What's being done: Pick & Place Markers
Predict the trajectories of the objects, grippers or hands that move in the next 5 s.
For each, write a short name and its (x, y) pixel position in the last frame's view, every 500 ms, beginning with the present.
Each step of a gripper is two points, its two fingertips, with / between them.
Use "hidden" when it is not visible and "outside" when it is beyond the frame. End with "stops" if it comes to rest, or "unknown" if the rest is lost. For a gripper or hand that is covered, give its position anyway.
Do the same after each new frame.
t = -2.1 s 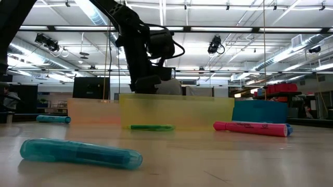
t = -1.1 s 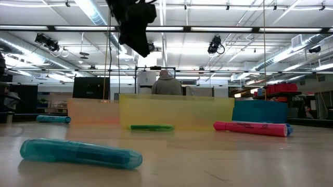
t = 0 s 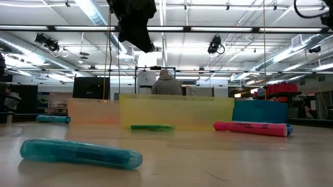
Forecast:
robot's left gripper: (148, 52)/(151, 49) (148, 52)/(151, 49) (152, 50)/(155, 47) (152, 50)/(155, 47) (152, 50)/(155, 47) (152, 50)/(155, 46) (161, 27)/(163, 21) outside outside outside outside
robot's right gripper: outside outside outside outside outside outside outside/(245, 0) outside outside outside outside

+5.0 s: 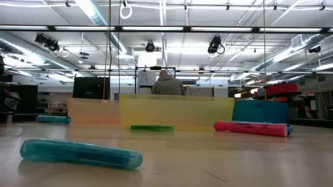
robot's left gripper: outside outside outside outside outside (123, 2)/(126, 2) (118, 45)/(120, 44) (109, 84)/(110, 84) (113, 101)/(115, 101) (112, 111)/(113, 111) (110, 115)/(111, 115)

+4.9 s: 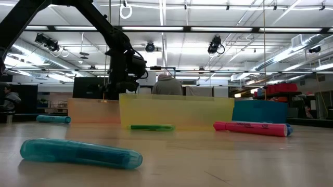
robot's left gripper: (113, 112)/(114, 112) (101, 121)/(102, 121) (105, 114)/(108, 114) (108, 89)/(112, 89) (111, 63)/(114, 60) (110, 43)/(110, 38) (110, 38)/(110, 32) (112, 38)/(111, 32) (112, 38)/(111, 32) (112, 37)/(112, 31) (100, 37)/(99, 29)

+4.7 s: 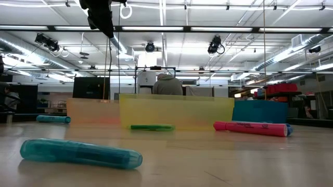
translucent teal highlighter: (81, 154) (81, 154) (81, 154) (81, 154) (81, 154) (81, 154) (81, 154) (83, 138) (72, 91) hidden hidden
robot's left gripper: (112, 37)/(112, 31) (91, 33)/(89, 24) (78, 12)/outside (114, 10)/outside (112, 34)/(87, 9) (95, 113)/(64, 106) (98, 158)/(70, 165) (81, 164)/(74, 166) (95, 66)/(91, 63) outside (157, 30)/(159, 29)

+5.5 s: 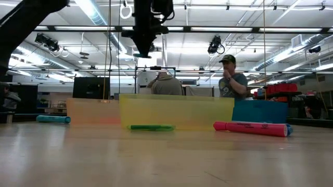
translucent teal highlighter: (142, 56) (139, 56) (111, 70) (107, 91) hidden hidden hidden hidden hidden hidden hidden
robot's left gripper: (144, 57)/(146, 57) (140, 57)/(141, 57) (114, 71)/(115, 71) (110, 92)/(111, 92) (102, 111)/(104, 111) (101, 115)/(103, 115) (100, 114)/(105, 114) (122, 72)/(125, 71) (130, 43)/(131, 41) (119, 16)/(116, 12) (134, 18)/(128, 9)

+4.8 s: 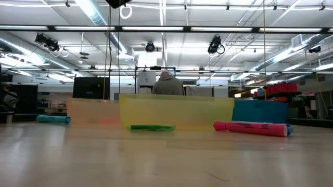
green highlighter: (151, 128) (151, 128) (151, 128) (151, 128) (146, 129) (145, 128) (144, 104) (153, 9) (147, 33) (138, 55) (133, 70)
robot's left gripper: (118, 8)/(113, 1) (156, 49)/(150, 40) (166, 98)/(160, 98) (161, 126)/(158, 130) (158, 130)/(154, 133) (156, 131)/(156, 131) (153, 112)/(153, 112) (168, 6)/(168, 3) (150, 37)/(152, 37) (142, 57)/(144, 57) (133, 67)/(135, 68)

